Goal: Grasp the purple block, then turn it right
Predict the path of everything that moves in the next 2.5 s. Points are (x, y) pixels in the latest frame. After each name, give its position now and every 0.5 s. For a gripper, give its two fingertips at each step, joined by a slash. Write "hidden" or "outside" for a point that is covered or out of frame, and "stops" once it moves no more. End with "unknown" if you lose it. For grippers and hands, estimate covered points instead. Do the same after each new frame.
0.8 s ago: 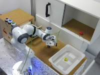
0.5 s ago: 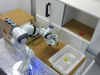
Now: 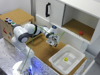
purple block: (51, 45) (51, 44) (52, 44) (50, 44) (49, 43) (49, 42)
gripper: (54, 43)/(52, 42) (54, 43)/(53, 41) (54, 44)/(54, 43) (51, 43)/(52, 42) (49, 43)/(51, 42) (49, 41)/(50, 40)

